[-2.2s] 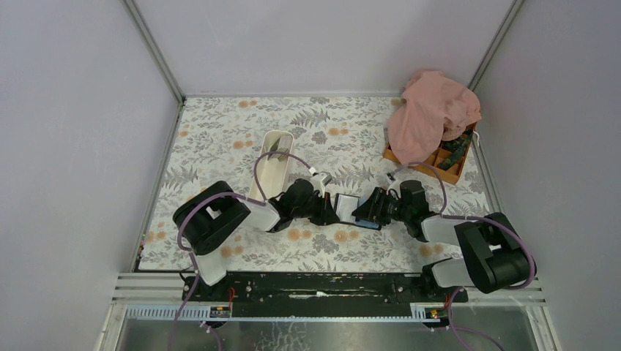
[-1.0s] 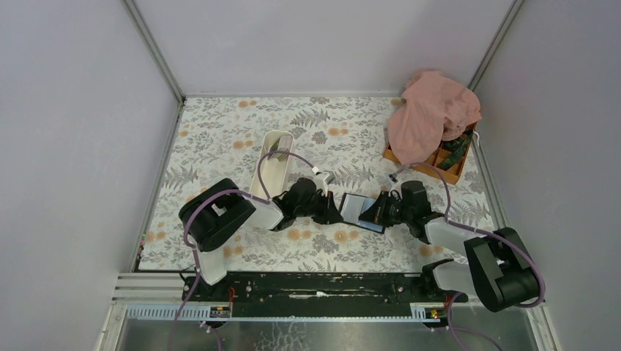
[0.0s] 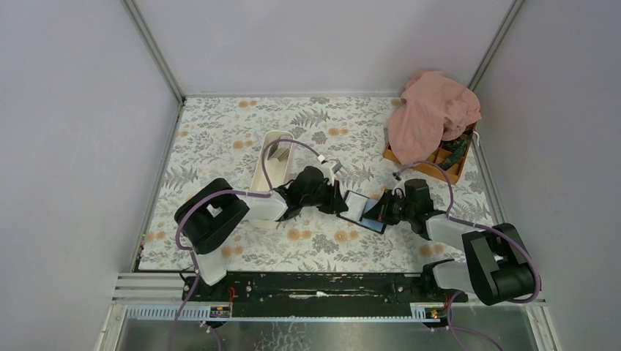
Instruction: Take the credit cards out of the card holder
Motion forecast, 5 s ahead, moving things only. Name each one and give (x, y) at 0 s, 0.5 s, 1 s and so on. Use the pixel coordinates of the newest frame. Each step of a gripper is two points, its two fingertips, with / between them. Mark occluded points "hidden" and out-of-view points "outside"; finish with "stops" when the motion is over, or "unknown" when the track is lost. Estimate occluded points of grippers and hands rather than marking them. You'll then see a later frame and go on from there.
robot's right gripper: (365, 215)/(365, 215) (358, 207)/(367, 210) (356, 205)/(365, 208) (356, 202)/(364, 206) (356, 199)/(363, 203) (350, 201)/(357, 205) (349, 201)/(356, 205) (353, 202)/(360, 205) (357, 202)/(363, 205) stops

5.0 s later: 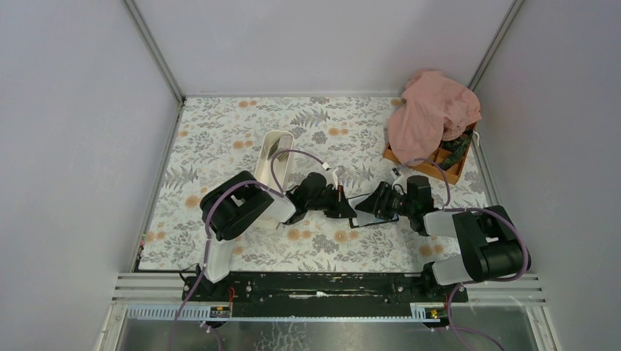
robot's right gripper: (356, 207)/(363, 210) (355, 208)/(361, 211) (358, 207)/(363, 210) (361, 206)/(365, 208) (367, 205)/(370, 206) (371, 206)/(372, 207) (366, 208)/(370, 211) (359, 209)/(363, 211) (362, 208)/(363, 209) (370, 209)/(370, 209) (376, 207)/(378, 208)

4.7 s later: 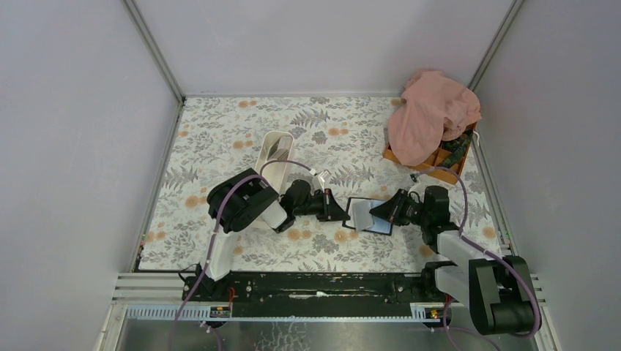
robot's right gripper: (371, 210)/(371, 211) (374, 209)/(379, 211) (373, 216)/(375, 217) (372, 222)/(374, 223) (369, 223)/(372, 224) (367, 223)/(370, 224) stops

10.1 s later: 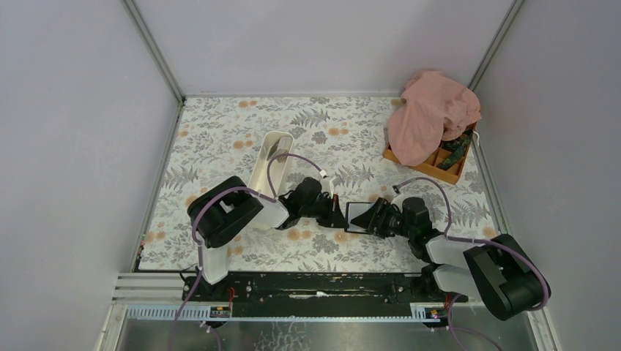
robot's right gripper: (352, 221)/(359, 225) (351, 218)/(358, 221) (354, 223)/(361, 225) (361, 222)/(366, 223) (366, 222)/(372, 224) (370, 221)/(374, 222) (371, 223)/(373, 224) stops

